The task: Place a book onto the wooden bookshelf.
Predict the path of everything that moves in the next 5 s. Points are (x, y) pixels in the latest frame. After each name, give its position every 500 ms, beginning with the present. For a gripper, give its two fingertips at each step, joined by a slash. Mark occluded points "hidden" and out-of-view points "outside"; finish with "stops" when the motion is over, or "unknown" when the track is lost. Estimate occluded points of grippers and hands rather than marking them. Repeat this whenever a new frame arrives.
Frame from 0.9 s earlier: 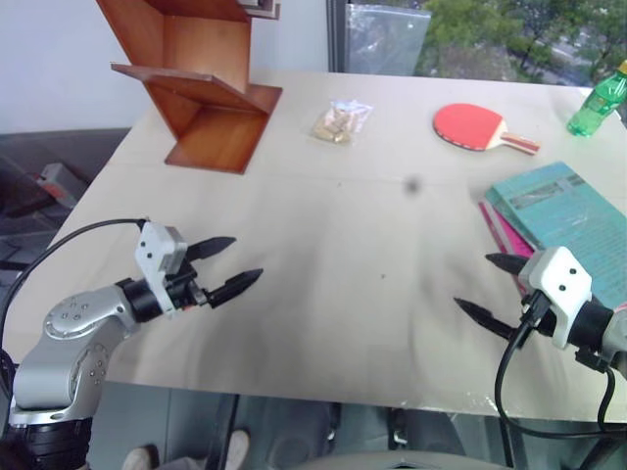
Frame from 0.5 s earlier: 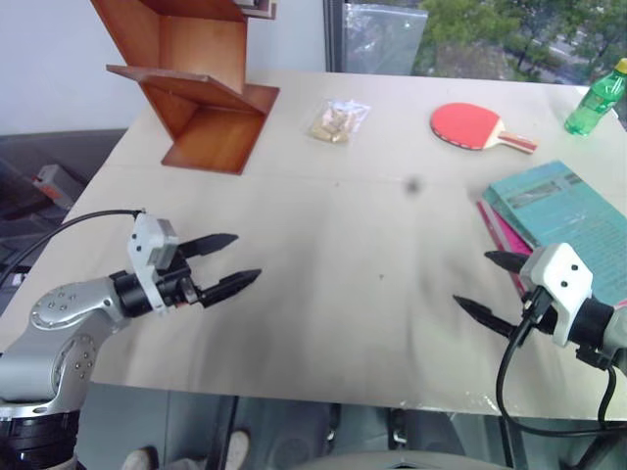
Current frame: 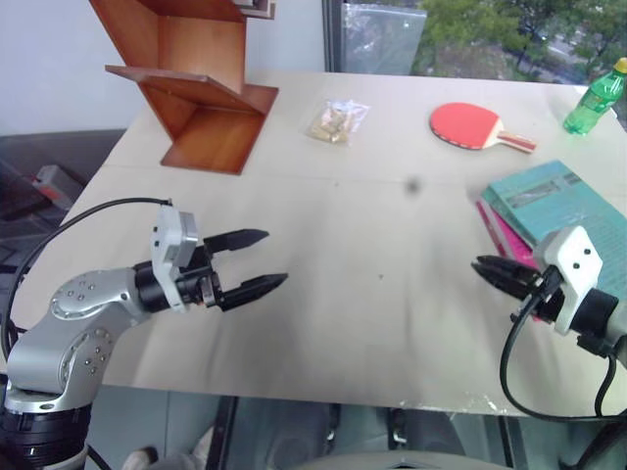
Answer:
teal book: (573, 231) (567, 228) (554, 230) (543, 233) (497, 238) (422, 235) (396, 235) (398, 234) (399, 234) (400, 233) (385, 238)
pink book: (558, 250) (552, 246) (549, 245) (548, 245) (501, 250) (429, 247) (404, 247) stops
left gripper: (269, 234)/(288, 275) (331, 224)/(341, 282) (338, 216)/(351, 273) (333, 210)/(351, 263) (335, 214)/(352, 268) (317, 222)/(333, 274) (307, 224)/(325, 269) (302, 231)/(319, 258) (320, 238)/(326, 240) (348, 228)/(344, 236) (342, 231)/(336, 240)
right gripper: (476, 258)/(471, 264) outside outside (585, 221)/(587, 226) (544, 238)/(545, 242) (471, 234)/(471, 238) (454, 231)/(451, 240) (468, 235)/(450, 274) (471, 236)/(442, 302) (466, 230)/(434, 297) (464, 229)/(430, 295)

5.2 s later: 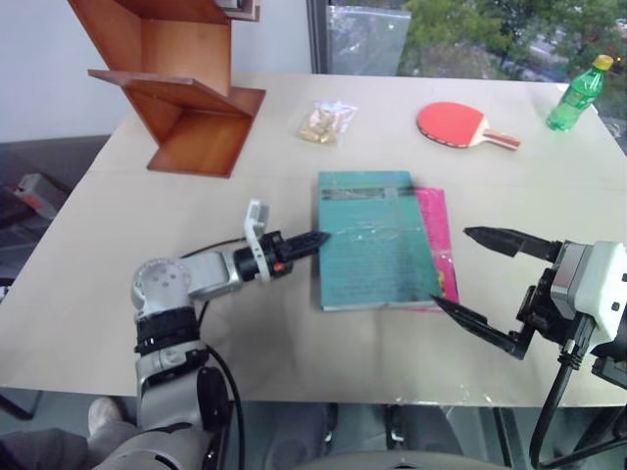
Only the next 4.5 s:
teal book: (375, 241) (375, 241) (350, 196) (276, 128) (181, 65) (148, 65) (153, 67) (158, 67) (155, 69) (152, 70)
left gripper: (331, 235)/(326, 244) (354, 233)/(346, 245) (332, 199)/(326, 206) (268, 131)/(265, 139) (193, 58)/(191, 68) (150, 48)/(153, 73) (162, 76)/(171, 102) (235, 134)/(245, 140) (272, 155)/(285, 163) (310, 175)/(325, 187)
right gripper: (463, 230)/(430, 296) (461, 233)/(430, 299) (457, 231)/(426, 298) (444, 207)/(413, 274) (424, 179)/(394, 243) (420, 173)/(388, 237) (421, 176)/(390, 240) (432, 185)/(401, 246) (450, 200)/(418, 253) (468, 216)/(434, 260)

